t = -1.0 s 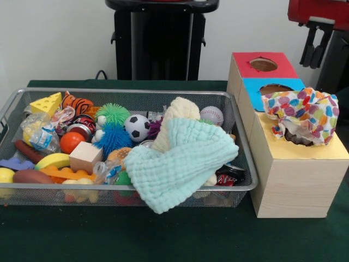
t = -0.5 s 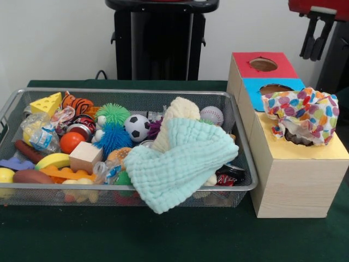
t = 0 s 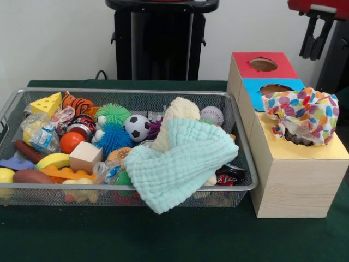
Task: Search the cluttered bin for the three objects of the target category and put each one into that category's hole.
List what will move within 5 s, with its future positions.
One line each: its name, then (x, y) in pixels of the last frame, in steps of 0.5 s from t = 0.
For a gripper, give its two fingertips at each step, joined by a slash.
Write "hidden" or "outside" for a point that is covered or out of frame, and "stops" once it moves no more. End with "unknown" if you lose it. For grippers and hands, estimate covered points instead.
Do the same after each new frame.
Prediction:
gripper: (306, 57)/(306, 57) (305, 66)/(305, 66) (302, 69)/(302, 69) (301, 71)/(301, 71) (300, 81)/(300, 81) (302, 94)/(302, 94) (318, 96)/(318, 96) (325, 96)/(325, 96) (325, 101)/(325, 101) (314, 107)/(314, 107) (308, 107)/(308, 107)

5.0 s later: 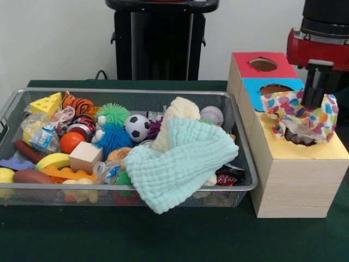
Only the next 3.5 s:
crumpled polka-dot paper: (302, 116) (300, 117) (302, 118) (304, 120) (307, 123) (302, 123) (297, 121) (296, 121)
gripper: (309, 107)/(309, 107) (302, 105)/(302, 105) (299, 111)/(299, 111) (302, 120)/(302, 120) (311, 132)/(311, 132) (304, 133)/(304, 133) (291, 133)/(291, 133) (287, 131)/(287, 131)

